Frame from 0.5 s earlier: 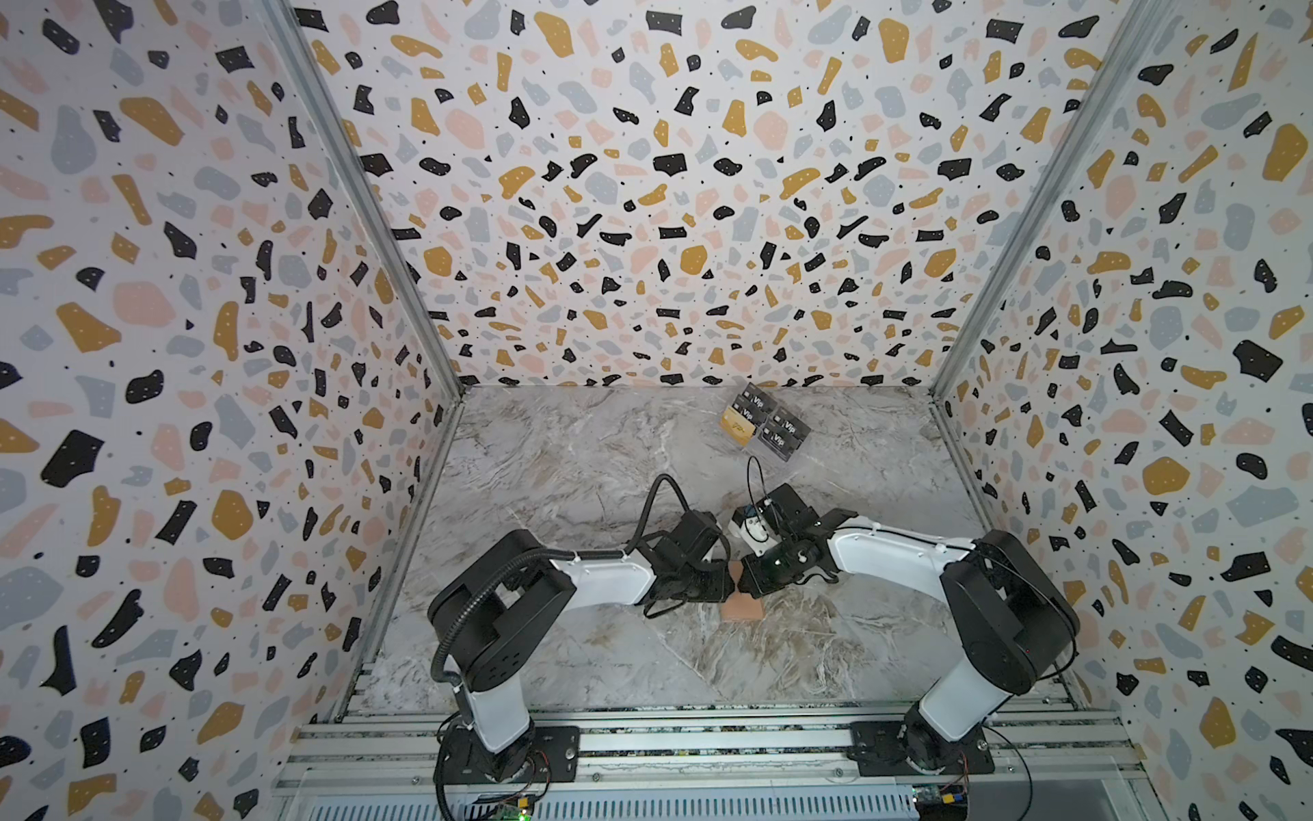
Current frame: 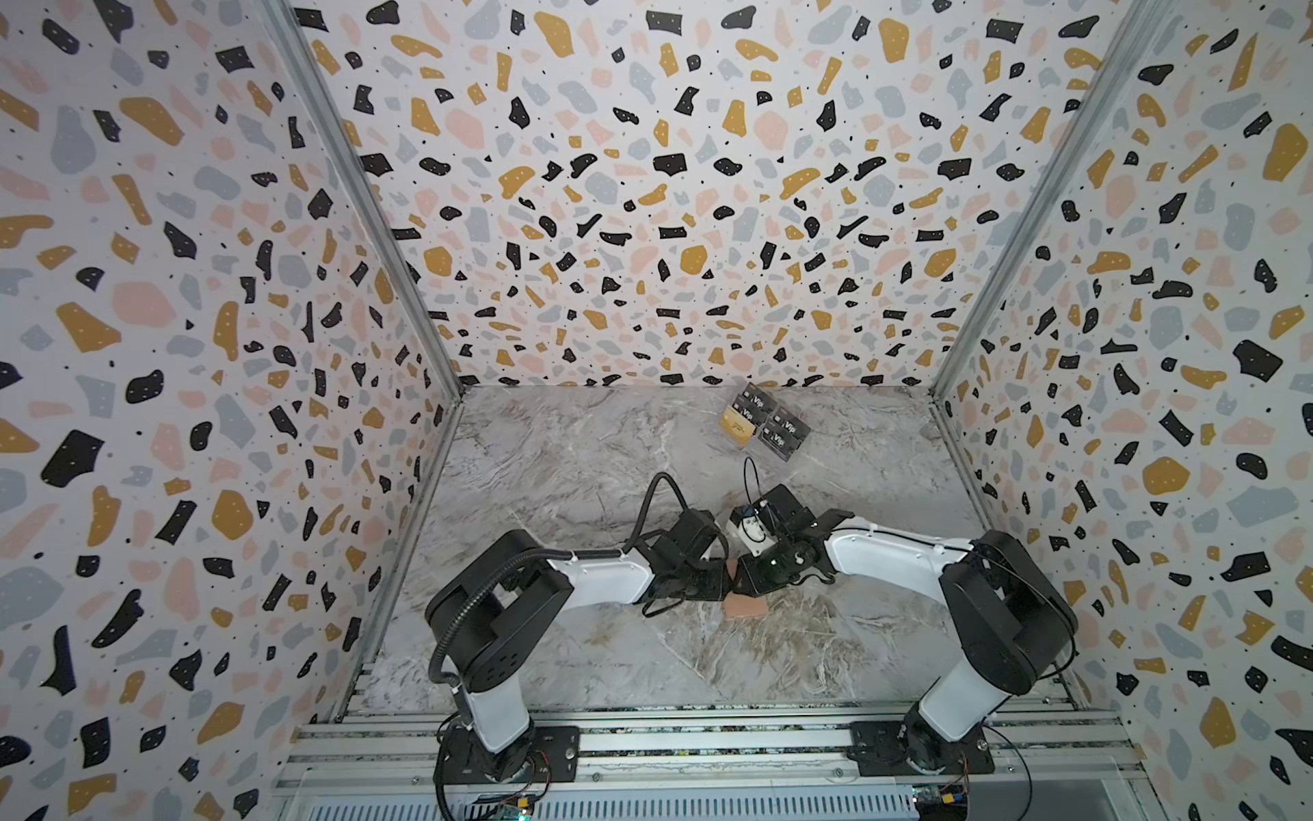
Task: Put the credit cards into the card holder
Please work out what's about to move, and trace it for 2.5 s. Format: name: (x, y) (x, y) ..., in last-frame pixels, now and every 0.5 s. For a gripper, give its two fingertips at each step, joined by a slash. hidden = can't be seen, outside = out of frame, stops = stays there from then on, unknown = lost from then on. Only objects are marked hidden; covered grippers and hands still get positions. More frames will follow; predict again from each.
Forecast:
robot's left gripper: (716, 587)/(732, 588) (680, 539)/(713, 539) (534, 509)/(588, 499) (504, 519)/(558, 508) (484, 526)/(537, 512) (483, 524)/(536, 509)
robot's right gripper: (732, 591)/(741, 587) (720, 541)/(748, 532) (821, 479)/(873, 472) (854, 506)/(906, 505) stops

